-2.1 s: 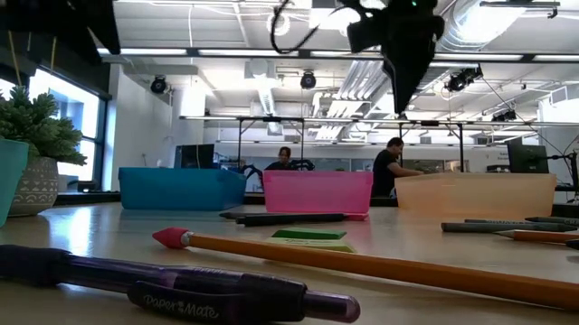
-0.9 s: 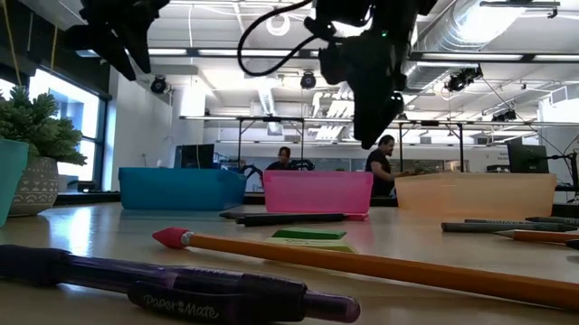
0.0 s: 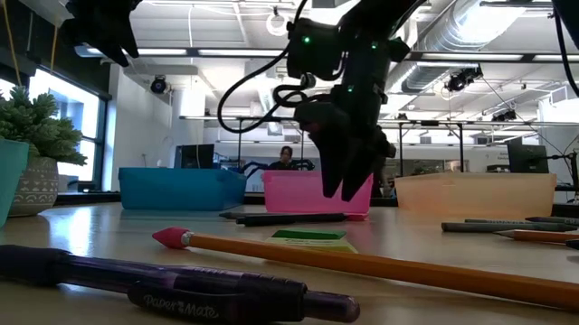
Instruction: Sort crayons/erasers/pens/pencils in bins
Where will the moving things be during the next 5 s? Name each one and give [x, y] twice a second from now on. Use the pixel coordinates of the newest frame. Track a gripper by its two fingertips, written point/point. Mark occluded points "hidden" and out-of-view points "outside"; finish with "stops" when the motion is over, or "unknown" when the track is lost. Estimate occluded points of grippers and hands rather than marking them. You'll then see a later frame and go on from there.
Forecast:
pink eraser: [355, 217] [355, 217] [356, 217] [348, 209] [338, 201] [309, 180] [243, 129] [218, 93] [209, 114] hidden hidden
black pen: [291, 219] [291, 219] [291, 219] [286, 219] [279, 219] [274, 219] stops
robot's left gripper: [125, 64]/[134, 56] [125, 64]/[134, 57] [125, 64]/[135, 57] [125, 62]/[130, 52] [112, 52]/[114, 41] [86, 53]/[87, 45] [75, 49]/[74, 40] [115, 37]/[118, 28] [139, 27]/[146, 20] [151, 43]/[159, 38] [162, 57]/[168, 51]
robot's right gripper: [329, 196]/[345, 199] [334, 217]/[348, 218] [347, 222]/[360, 220] [353, 226]/[361, 225] [345, 216]/[353, 216] [304, 183]/[312, 186] [225, 117]/[233, 123] [218, 80]/[224, 86] [205, 105]/[211, 108] [207, 144]/[213, 146] [210, 144]/[224, 152]

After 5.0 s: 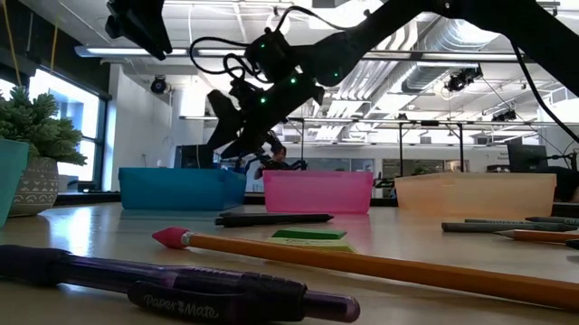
dark crayon: [251, 216] [251, 216] [251, 216] [251, 216] [251, 216] [251, 216] [251, 216] [251, 216] [251, 216] [257, 207] [307, 142]
robot's left gripper: [162, 57]/[168, 51] [151, 61]/[155, 53] [171, 69]/[170, 58] [223, 86]/[220, 74] [252, 134]/[251, 128] [259, 186]/[259, 186] [261, 206]/[261, 211] [260, 218]/[259, 222] [259, 221]/[259, 222] [263, 212]/[263, 212] [312, 144]/[313, 143]
robot's right gripper: [209, 146]/[222, 153] [241, 97]/[254, 107] [280, 47]/[293, 56] [335, 34]/[345, 40] [356, 47]/[364, 50] [360, 53]/[369, 56] [367, 57]/[376, 59] [385, 43]/[393, 46] [412, 22]/[420, 27] [431, 19]/[438, 24] [437, 16]/[442, 22]

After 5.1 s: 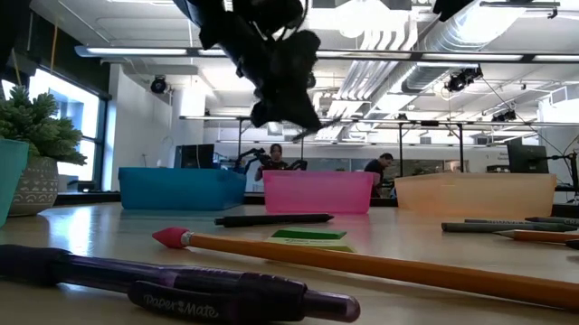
dark crayon: [317, 129] [309, 127] [302, 162] [301, 192] [307, 201] [313, 210] stops
robot's left gripper: [318, 129]/[318, 128] [302, 125]/[302, 125] [300, 158]/[300, 158] [293, 176]/[295, 176] [285, 170]/[295, 168] [283, 98]/[291, 91] [242, 57]/[247, 48] outside stops
robot's right gripper: [437, 16]/[442, 23] [433, 17]/[443, 25] [422, 37]/[433, 42] [420, 80]/[432, 87] [452, 88]/[465, 97] [488, 77]/[495, 88] [546, 102]/[544, 111] outside outside outside outside

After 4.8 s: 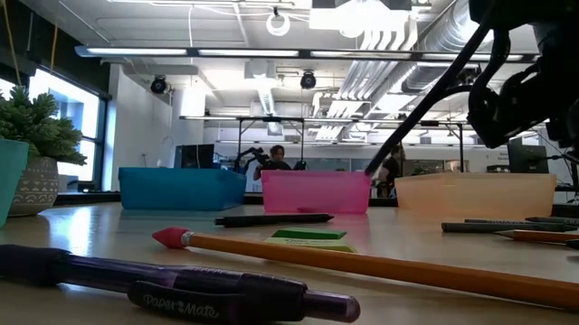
orange pencil with pink eraser cap: hidden hidden hidden [541, 99] [495, 97] [454, 96] [447, 110] [445, 143] [447, 164] hidden hidden
robot's left gripper: outside outside [171, 8]/outside [181, 11]/outside [210, 17]/[209, 2] [245, 29]/[250, 16] [251, 45]/[258, 36] [250, 63]/[261, 55] [246, 75]/[256, 69] stops
robot's right gripper: outside outside outside [520, 104]/[520, 105] [445, 72]/[446, 73] [418, 53]/[419, 53] [417, 71]/[418, 71] [415, 123]/[415, 123] [421, 163]/[421, 163] [429, 177]/[429, 177] [426, 177]/[433, 177]

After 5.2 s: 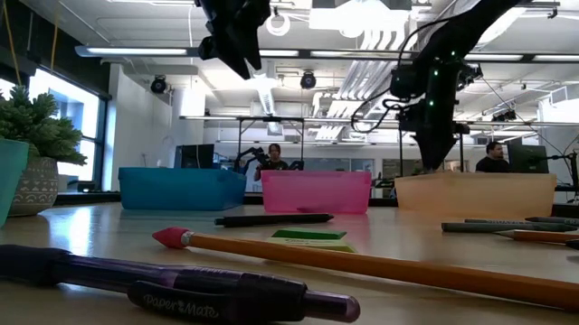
black pen: [274, 219] [274, 219] [274, 219] [274, 219] [274, 219] [274, 219] [271, 204] [267, 186] [231, 150] [132, 96] [60, 68]
robot's left gripper: [247, 76]/[257, 67] [252, 79]/[267, 66] [265, 128]/[287, 116] [254, 177]/[280, 172] [254, 210]/[281, 211] [249, 228]/[270, 232] [254, 231]/[258, 232] [250, 224]/[252, 225] [238, 158]/[239, 157] [127, 114]/[128, 114] outside
robot's right gripper: [427, 170]/[434, 169] [427, 134]/[434, 135] [434, 130]/[440, 132] [435, 130]/[440, 132] [436, 131]/[441, 132] [436, 131]/[441, 132] [442, 131]/[447, 132] [450, 117]/[455, 119] stops

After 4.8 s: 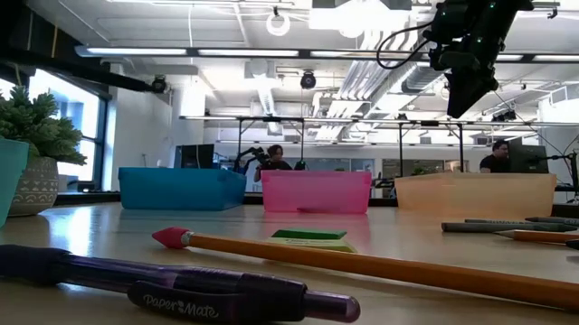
robot's left gripper: [12, 80]/[13, 79] outside outside outside outside outside outside outside outside outside outside
robot's right gripper: [450, 117]/[455, 119] [439, 110]/[444, 114] [429, 96]/[433, 102] [436, 83]/[441, 92] [457, 77]/[459, 88] [479, 102]/[476, 111] [483, 126]/[472, 133] [481, 179]/[466, 181] [479, 231]/[464, 226] [476, 239]/[471, 237] [474, 233]/[474, 233]

